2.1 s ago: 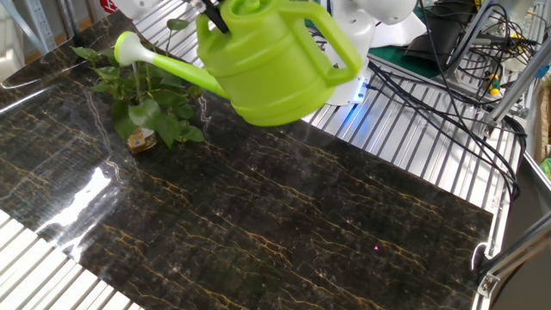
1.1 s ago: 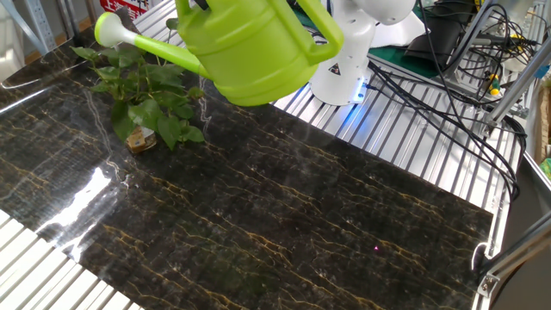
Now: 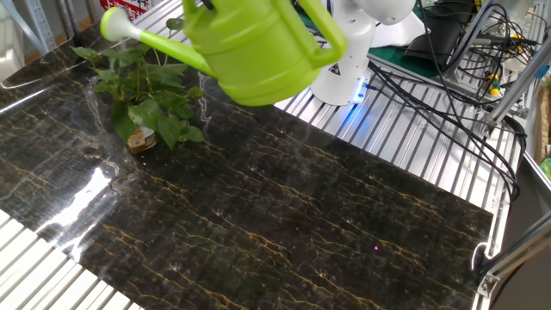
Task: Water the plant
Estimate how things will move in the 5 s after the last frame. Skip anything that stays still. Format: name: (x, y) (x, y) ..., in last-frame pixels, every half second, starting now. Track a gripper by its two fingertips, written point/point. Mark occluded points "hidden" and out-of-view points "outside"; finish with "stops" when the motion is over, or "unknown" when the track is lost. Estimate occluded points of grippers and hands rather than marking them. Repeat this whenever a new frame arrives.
green watering can: (246, 45) (252, 47) (255, 50) (257, 52) (260, 59) (256, 68) (252, 81) (250, 97) (250, 117) (250, 142) (254, 154)
gripper: outside/(215, 5) (231, 1)/(225, 9) (237, 5)/(232, 12) (248, 13)/(245, 20) (259, 25)/(259, 33) (266, 37)/(268, 45) (268, 44)/(270, 52) (271, 58)/(275, 66) (274, 81)/(279, 88) (274, 101)/(281, 107) (276, 110)/(283, 115)

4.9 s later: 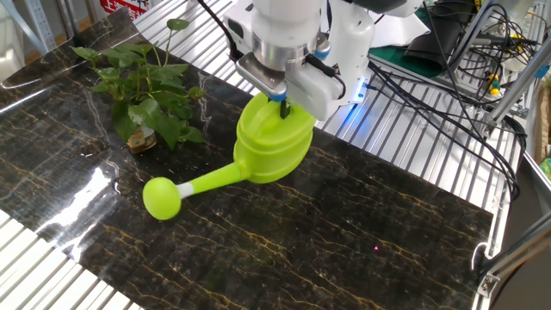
green watering can: (253, 151) (259, 166) (266, 174) (266, 177) (259, 187) (255, 199) (259, 202) (256, 208) (253, 213) (251, 216) (251, 217)
gripper: (275, 108)/(282, 114) (277, 120)/(285, 125) (279, 129)/(288, 132) (279, 131)/(288, 134) (268, 145)/(276, 148) (265, 157)/(273, 159) (273, 160)/(282, 163) (272, 165)/(281, 169) (269, 171)/(277, 175) (268, 174)/(276, 178) (266, 176)/(274, 180)

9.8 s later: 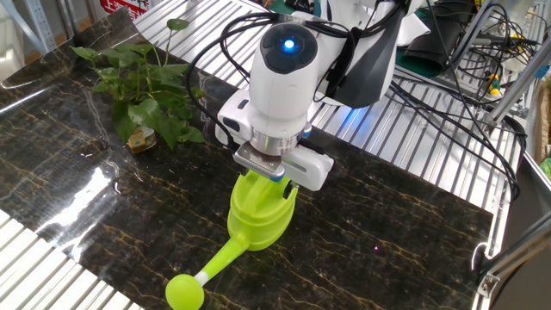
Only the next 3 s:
gripper: (252, 177)/(281, 192) (245, 170)/(283, 190) (242, 154)/(283, 175) (237, 128)/(279, 149) (235, 122)/(278, 143) stops

